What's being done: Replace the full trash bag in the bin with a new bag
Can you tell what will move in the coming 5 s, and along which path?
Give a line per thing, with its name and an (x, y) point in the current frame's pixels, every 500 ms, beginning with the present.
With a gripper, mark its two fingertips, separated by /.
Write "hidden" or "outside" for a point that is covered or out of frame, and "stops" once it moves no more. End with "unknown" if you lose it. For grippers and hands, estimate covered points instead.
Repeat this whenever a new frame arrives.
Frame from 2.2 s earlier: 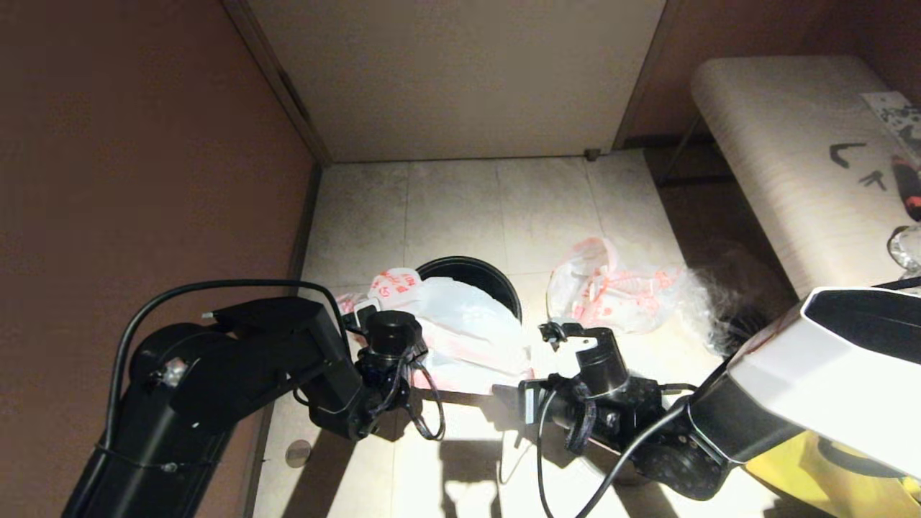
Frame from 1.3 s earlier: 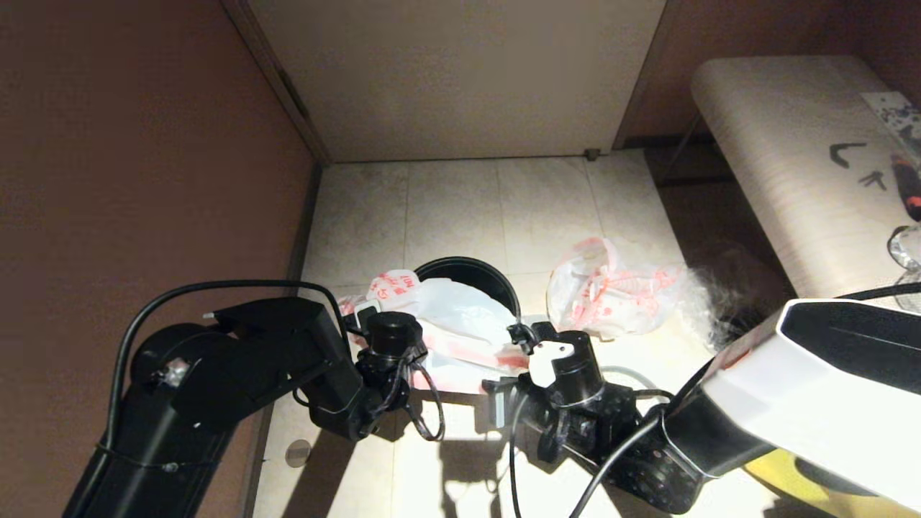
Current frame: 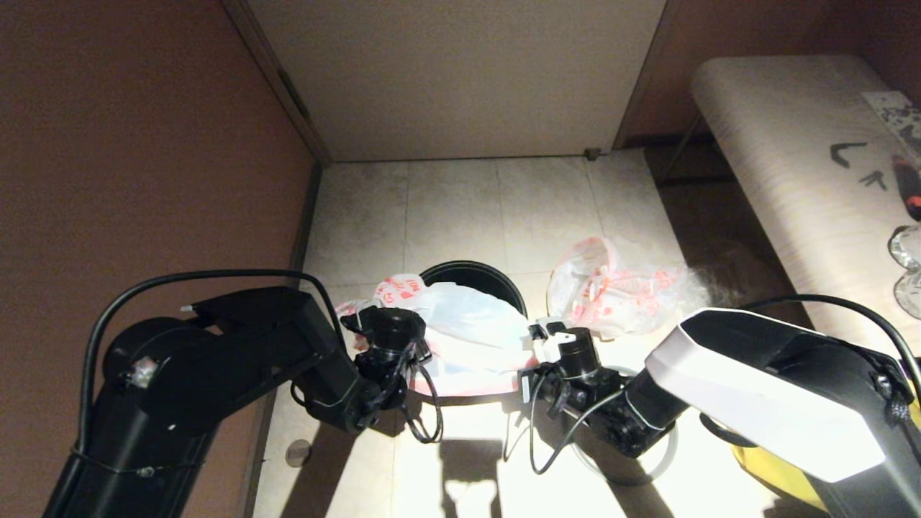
white trash bag with red print: (449, 337) (458, 343) (467, 345) (472, 345) (476, 366) (477, 393) stops
round black trash bin: (462, 325) (467, 333) (470, 337) (471, 341) (473, 362) (475, 384) (479, 392) (484, 392) stops
beige door: (463, 76) (463, 76) (468, 79) (479, 86) (492, 95) (498, 101) (499, 103) (497, 101) (494, 97) (490, 92) (487, 91)
robot's left gripper: (400, 343)/(405, 341) (406, 352)/(411, 349) (412, 360)/(417, 357) (412, 360)/(417, 357) (412, 377)/(418, 375) (403, 409)/(409, 407) (418, 403)/(424, 402) (421, 401)/(426, 400) (423, 397)/(428, 396) stops
robot's right gripper: (527, 366)/(528, 366) (539, 357)/(540, 357) (555, 349)/(556, 349) (568, 326)/(569, 326) (568, 353)/(569, 353) (557, 408)/(558, 408) (519, 415)/(520, 415) (501, 414)/(502, 414) (484, 422)/(485, 421) (485, 422)/(486, 421) (468, 419)/(469, 418)

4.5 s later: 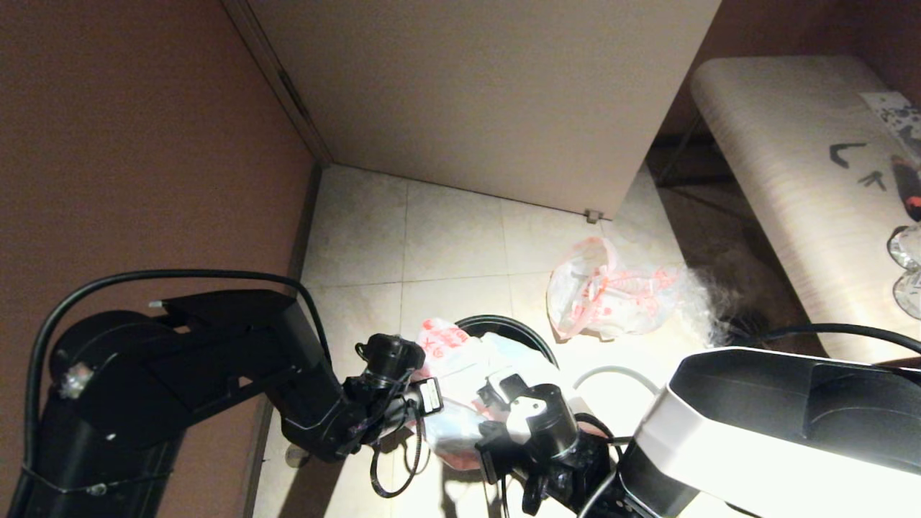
white trash bag with red print: (478, 394) (480, 394) (482, 394) (491, 396) (498, 401) (500, 393) (502, 384) (497, 381) (491, 377) (479, 357) (467, 336)
round black trash bin: (486, 388) (486, 388) (486, 388) (494, 402) (507, 429) (502, 416) (498, 403) (492, 398) (488, 391) (479, 371) (471, 351)
robot's left gripper: (424, 396)/(429, 394) (424, 395)/(430, 393) (426, 397)/(431, 395) (431, 400)/(436, 398) (439, 413)/(444, 413) (435, 405)/(441, 405) (430, 392)/(436, 391) (428, 386)/(433, 385) (424, 381)/(430, 379) (421, 376)/(426, 374) (409, 363)/(414, 361)
robot's right gripper: (484, 423)/(485, 422) (468, 416)/(469, 415) (488, 371)/(489, 371) (487, 331)/(488, 331) (493, 309)/(494, 309) (529, 306)/(530, 306) (550, 328)/(551, 328) (550, 355)/(551, 354) (551, 348)/(552, 347) (554, 319)/(555, 319) (547, 319)/(548, 319)

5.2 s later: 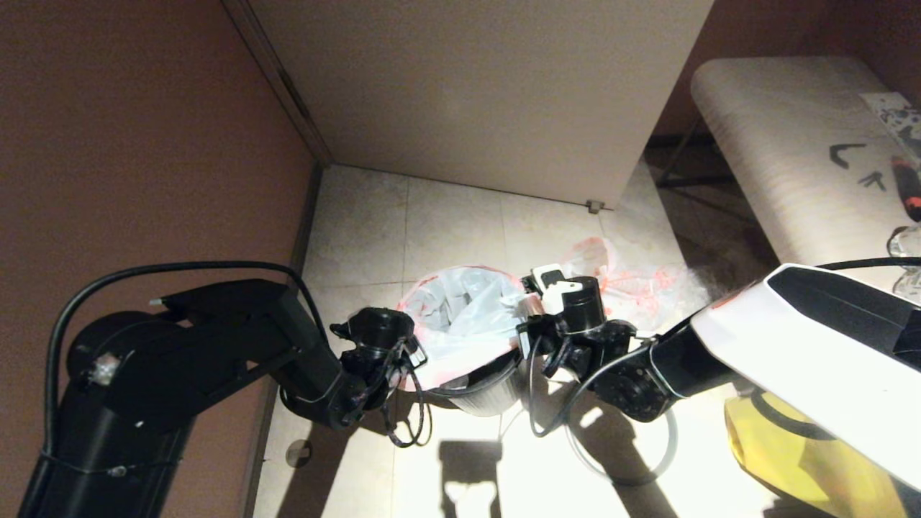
white trash bag with red print: (462, 328) (458, 325) (456, 317) (452, 309) stops
round black trash bin: (468, 342) (464, 339) (458, 330) (455, 322) stops
robot's left gripper: (403, 355)/(407, 352) (402, 352)/(407, 349) (398, 344)/(403, 341) (397, 332)/(402, 329) stops
robot's right gripper: (534, 316)/(535, 315) (515, 323)/(516, 323) (526, 313)/(527, 313) (501, 336)/(502, 336) (474, 345)/(509, 345) (455, 341)/(504, 342) (443, 336)/(495, 337) (454, 337)/(485, 338) (473, 328)/(474, 329) (481, 339)/(481, 339) (484, 352)/(485, 352)

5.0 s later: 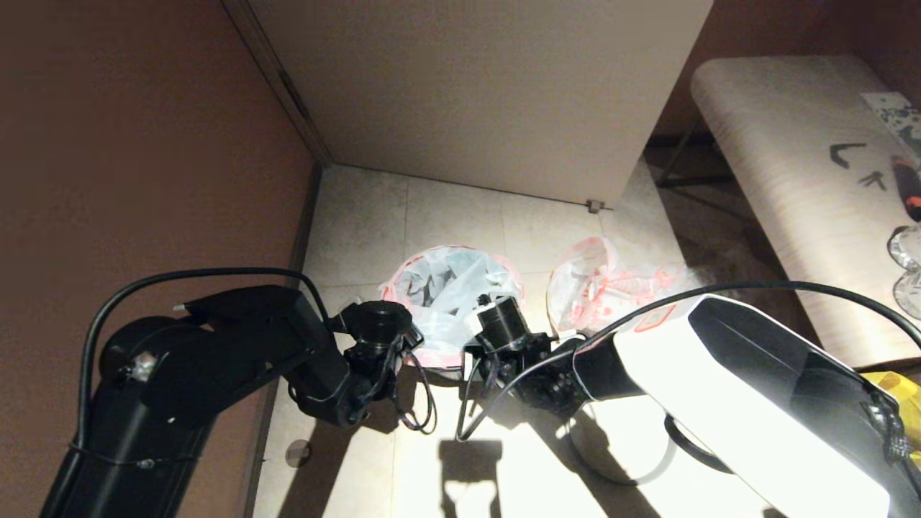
robot's right gripper: (484, 352)/(485, 352) (481, 377)/(482, 377) (486, 381)/(487, 381) (491, 377)/(499, 377) (488, 389)/(526, 387) (484, 341)/(534, 342) (496, 306)/(547, 304) (513, 305)/(522, 305) (520, 305)/(522, 305) (529, 321)/(530, 321) (529, 327)/(531, 327)

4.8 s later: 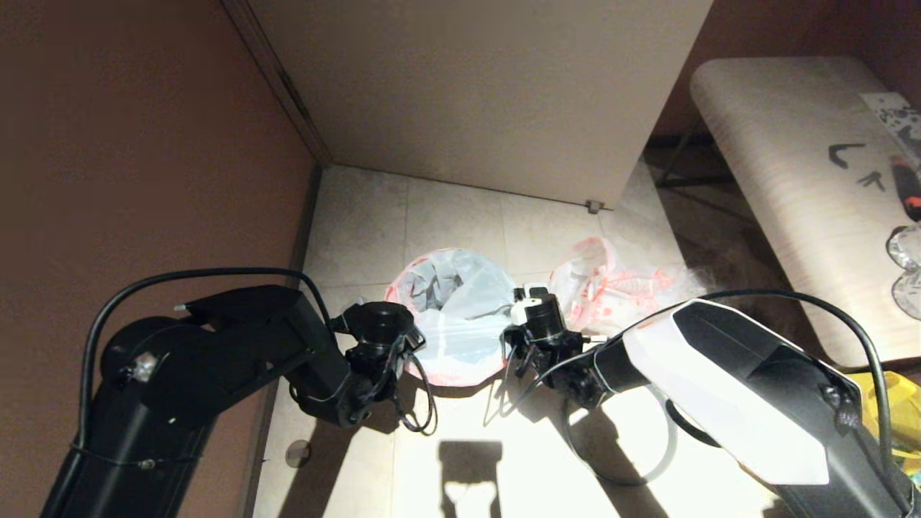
robot's left gripper: (396, 334)/(401, 331) (396, 338)/(400, 335) (398, 341)/(403, 339) (398, 342)/(403, 340) (388, 348)/(410, 336) (362, 372)/(404, 353) (374, 382)/(425, 359) (415, 375)/(417, 375) (433, 368)/(434, 368) (441, 380)/(442, 380) (443, 393)/(444, 393)
robot's right gripper: (528, 329)/(529, 329) (521, 331)/(542, 329) (519, 342)/(563, 338) (508, 363)/(561, 357) (529, 363)/(560, 359) (574, 348)/(575, 348) (576, 350)/(577, 350) (586, 352)/(587, 352) (595, 348)/(596, 348) stops

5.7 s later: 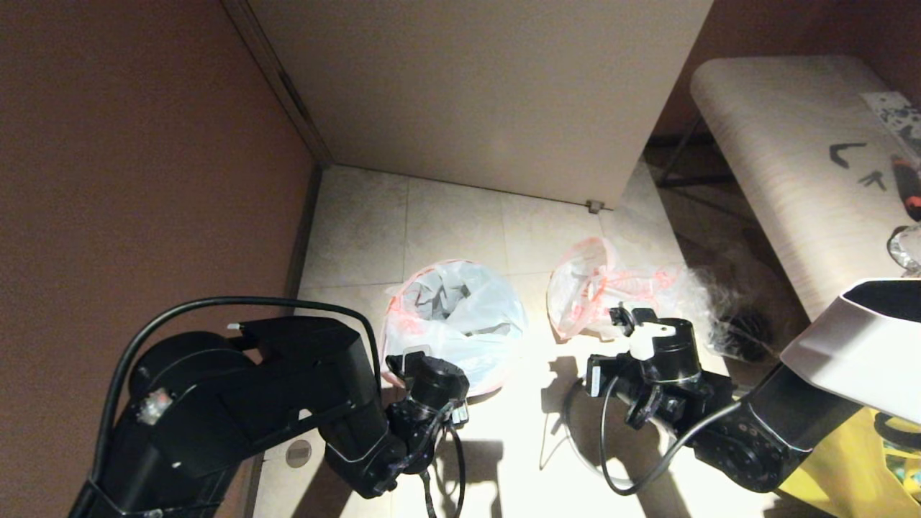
robot's left gripper: (440, 396)/(441, 395) (430, 404)/(432, 404) (426, 335)/(427, 335) (455, 323)/(456, 323) (451, 347)/(451, 347) (457, 348)/(457, 348) (445, 353)/(445, 352) (444, 263)/(445, 263) (458, 258)/(459, 258) (452, 253)/(453, 252) (448, 251)/(449, 251)
robot's right gripper: (596, 355)/(597, 355) (605, 360)/(606, 360) (615, 365)/(617, 365) (629, 370)/(631, 370) (637, 365)/(638, 365) (643, 370)/(644, 370) (643, 379)/(644, 379) (644, 352)/(645, 352) (647, 398)/(648, 398) (643, 387)/(658, 380) (640, 395)/(667, 378)

